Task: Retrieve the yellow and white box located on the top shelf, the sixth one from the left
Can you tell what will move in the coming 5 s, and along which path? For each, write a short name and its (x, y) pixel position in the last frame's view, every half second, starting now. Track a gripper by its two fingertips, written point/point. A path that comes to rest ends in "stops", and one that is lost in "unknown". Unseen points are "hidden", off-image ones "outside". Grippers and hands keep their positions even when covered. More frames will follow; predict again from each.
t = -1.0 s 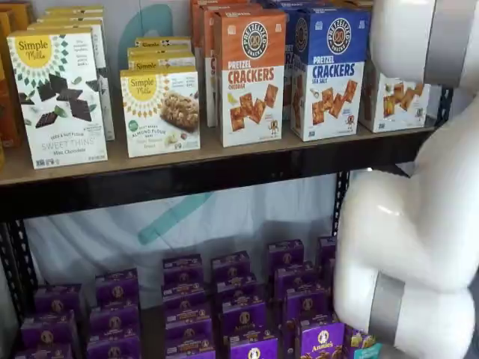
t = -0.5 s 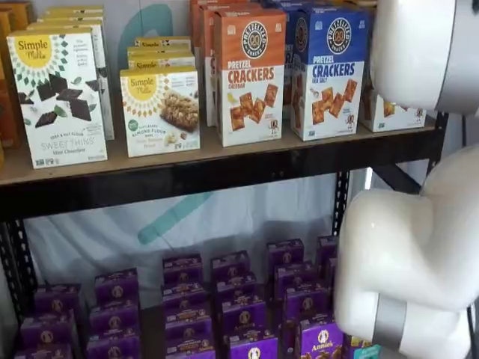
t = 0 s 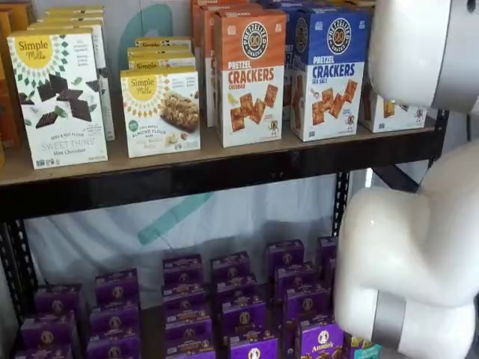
robot gripper: (433, 45)/(404, 25) (427, 39)/(400, 21) (424, 38)/(397, 21) (424, 34)/(397, 17) (426, 31)/(399, 15) (425, 29)/(398, 14) (420, 27)/(393, 13) (416, 26)/(389, 12) (413, 26)/(386, 12) stops

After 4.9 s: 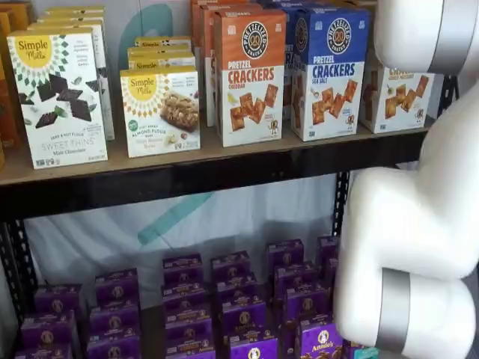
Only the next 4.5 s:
yellow and white pretzel crackers box: (398, 66) (398, 66) (398, 65) (399, 64) (406, 64) (416, 67) (419, 82) (408, 106) (392, 124) (379, 133)
robot gripper: (411, 25)/(387, 13) (409, 24)/(390, 16) (409, 23)/(391, 17) (409, 22)/(392, 16) (418, 22)/(400, 16) (430, 24)/(411, 18) (433, 36)/(412, 29) (418, 59)/(397, 51) (398, 78)/(377, 68) (384, 88)/(363, 76)

